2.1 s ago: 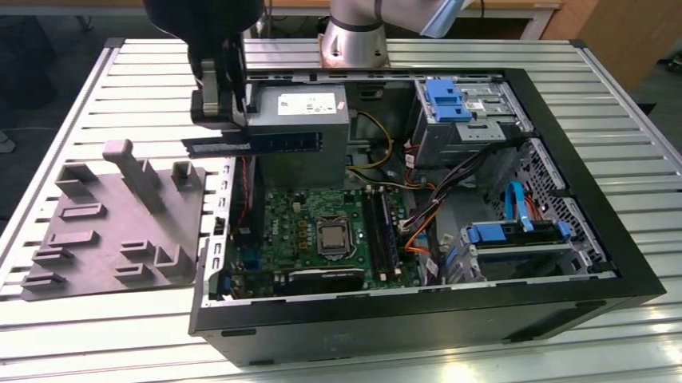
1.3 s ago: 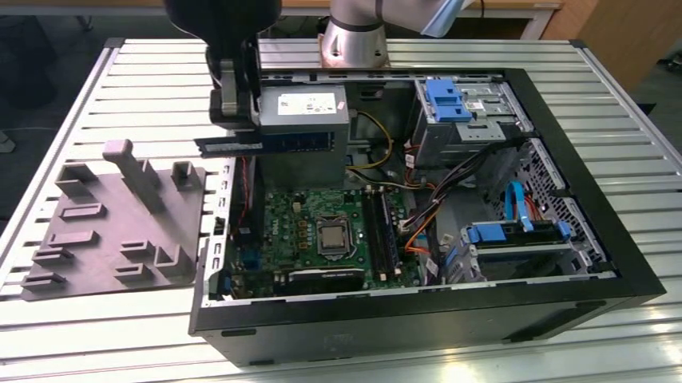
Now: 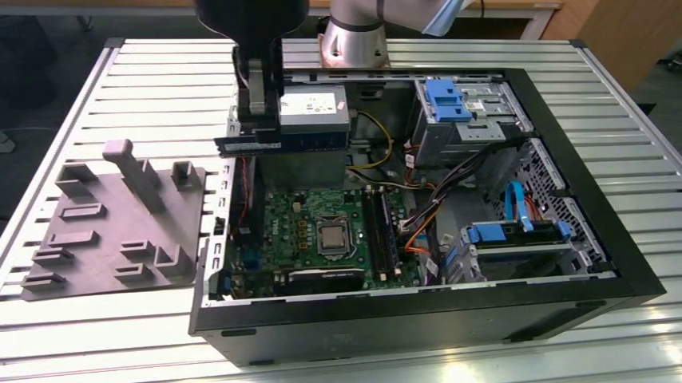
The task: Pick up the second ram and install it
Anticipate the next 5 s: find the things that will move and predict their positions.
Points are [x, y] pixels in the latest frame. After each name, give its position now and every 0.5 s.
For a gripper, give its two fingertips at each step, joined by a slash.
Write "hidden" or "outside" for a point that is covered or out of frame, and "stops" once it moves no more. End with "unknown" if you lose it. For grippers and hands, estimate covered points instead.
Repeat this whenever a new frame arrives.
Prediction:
blue RAM stick: [282, 143] [289, 143] [296, 142] [302, 142] [308, 142] [315, 141] [321, 141] [328, 142] [335, 144] [340, 145] [344, 147]
black robot gripper: [269, 140]/[270, 135] [276, 140]/[277, 135] [283, 140]/[284, 135] [290, 140]/[291, 135] [296, 140]/[297, 135] [303, 140]/[304, 135] [309, 140]/[310, 135] [316, 140]/[317, 135] [323, 142]/[323, 136] [328, 143]/[328, 138] [331, 144]/[331, 139]

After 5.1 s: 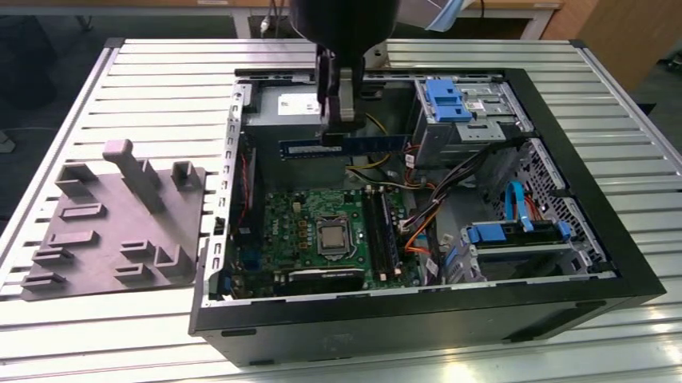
blue RAM stick: [344, 147] [345, 148] [346, 150] [347, 152] [347, 153] [348, 156] [348, 159] [349, 161] stops
black robot gripper: [331, 145]/[331, 139] [333, 146]/[333, 141] [334, 148]/[334, 143] [335, 149]/[335, 144] [337, 151]/[337, 146] [337, 154]/[337, 149] [338, 157]/[338, 152] [338, 159]/[338, 154] [339, 161]/[339, 156] stops

